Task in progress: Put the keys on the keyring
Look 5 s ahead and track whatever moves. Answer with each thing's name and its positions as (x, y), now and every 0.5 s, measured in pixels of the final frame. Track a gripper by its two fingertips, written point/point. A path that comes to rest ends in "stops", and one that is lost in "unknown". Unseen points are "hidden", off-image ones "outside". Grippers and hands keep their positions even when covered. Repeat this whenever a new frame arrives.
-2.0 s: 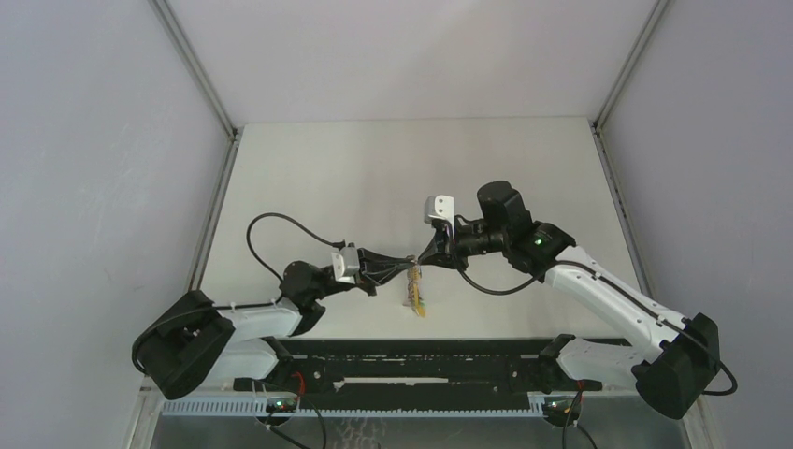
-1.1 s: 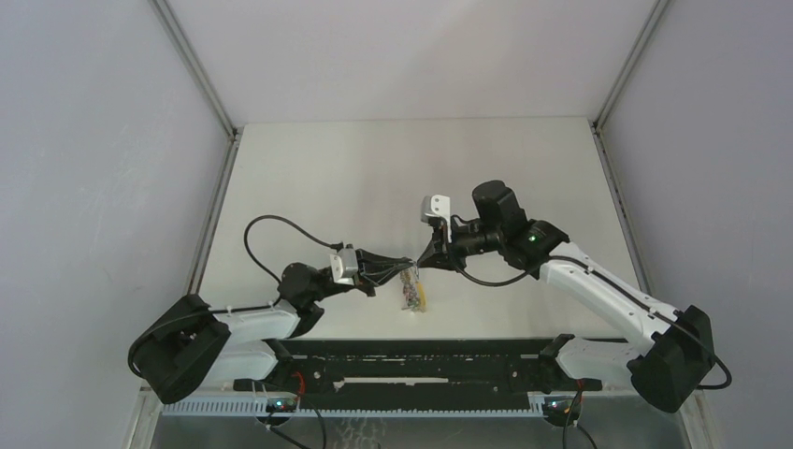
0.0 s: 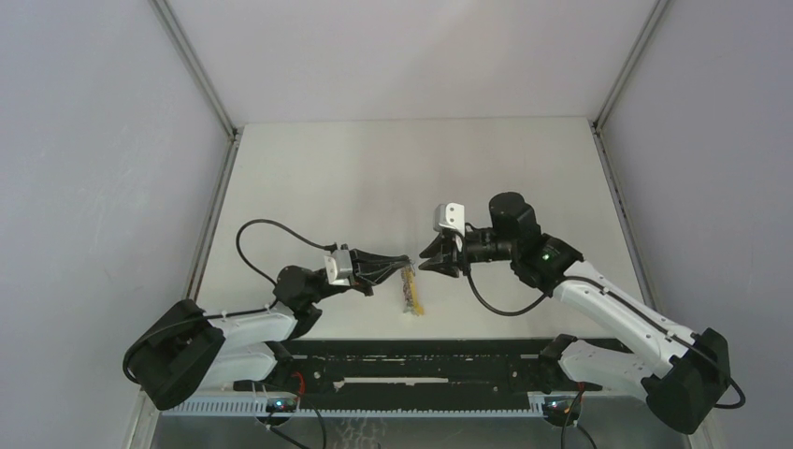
keyring with colored keys: (410, 288) (409, 289) (414, 286) (428, 273) (428, 285) stops
robot's left gripper: (409, 259)/(409, 259) (409, 259)/(409, 259) (406, 255)/(408, 259) (395, 249)/(403, 268) (405, 254)/(412, 270) (419, 254)/(422, 262) (424, 257)/(426, 265) (420, 251)/(423, 262) (421, 256)/(423, 266) stops
robot's right gripper: (419, 264)/(419, 255) (409, 263)/(409, 255) (412, 260)/(412, 259) (426, 253)/(426, 253) (435, 263)/(435, 263) (432, 264)/(432, 263) (434, 265)/(434, 264) (434, 256)/(434, 255) (433, 259)/(433, 258) stops

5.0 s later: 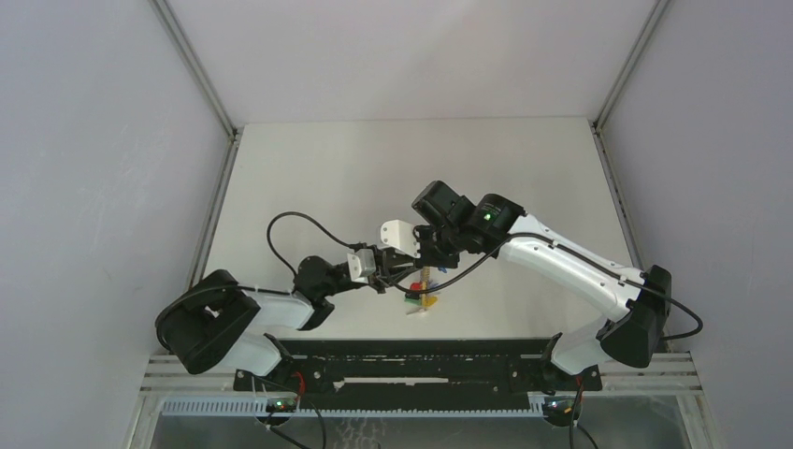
robot's right gripper: (429, 262)/(429, 261) (428, 263)/(428, 262) (428, 264)/(428, 263) (429, 264)/(429, 256) (437, 254)/(440, 244) (428, 252)/(429, 244) (427, 252)/(428, 251) (428, 251)/(428, 251) stops

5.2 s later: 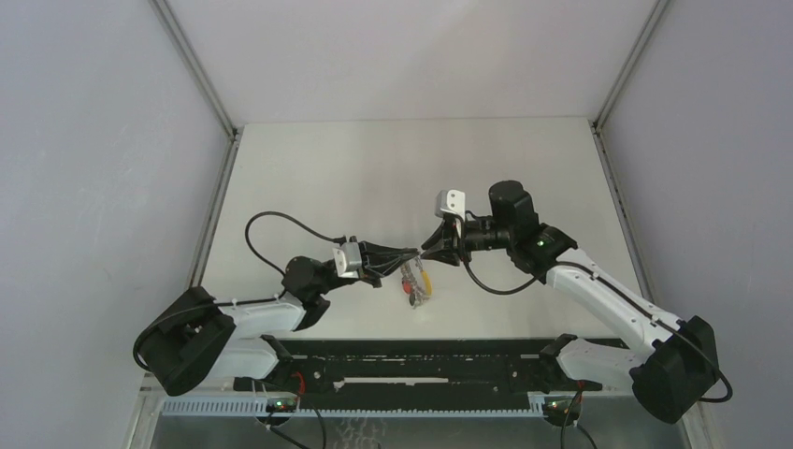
robot's left gripper: (418, 251)/(418, 251) (418, 252)/(418, 252) (410, 244)/(413, 254) (409, 245)/(413, 257) (419, 256)/(422, 267) (424, 259)/(425, 266) (427, 256)/(428, 262) (430, 260)/(431, 263) (430, 261)/(430, 261) stops
robot's right gripper: (420, 255)/(421, 248) (415, 259)/(415, 254) (421, 253)/(421, 252) (431, 255)/(431, 254) (436, 262)/(436, 261) (434, 264)/(434, 263) (433, 264)/(433, 263) (429, 261)/(429, 260) (431, 261)/(431, 259) (438, 257)/(440, 248) (431, 260)/(432, 255)

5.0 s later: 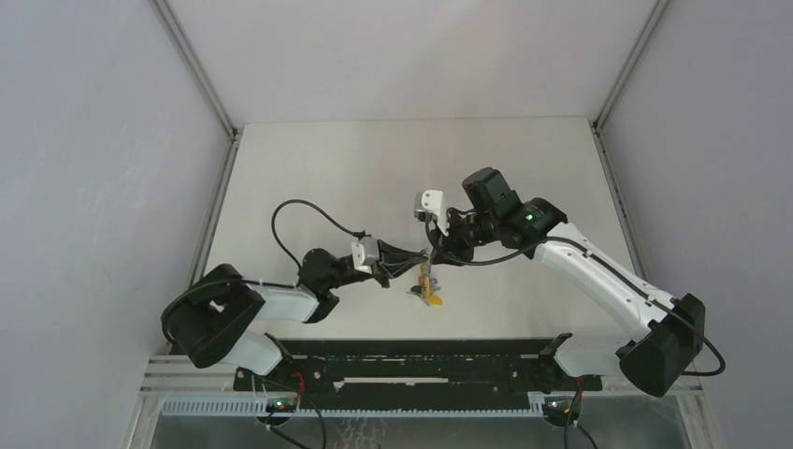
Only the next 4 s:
keyring with colored keys: (428, 280) (427, 281) (424, 283) (420, 283) (413, 279) (398, 265) (390, 256) (399, 251) (400, 251)
robot's left gripper: (427, 256)/(427, 256) (427, 256)/(427, 256) (422, 257)/(422, 257) (422, 256)/(422, 256) (415, 252)/(415, 252) (393, 230)/(393, 230) (385, 220)/(385, 220) (393, 218)/(404, 222) (328, 197)/(363, 197)
robot's right gripper: (431, 260)/(432, 255) (433, 257)/(433, 256) (433, 257)/(433, 256) (424, 260)/(424, 259) (435, 250)/(437, 244) (469, 236)/(482, 222) (487, 242)/(525, 220) (511, 235)/(553, 222) (519, 232)/(563, 222)

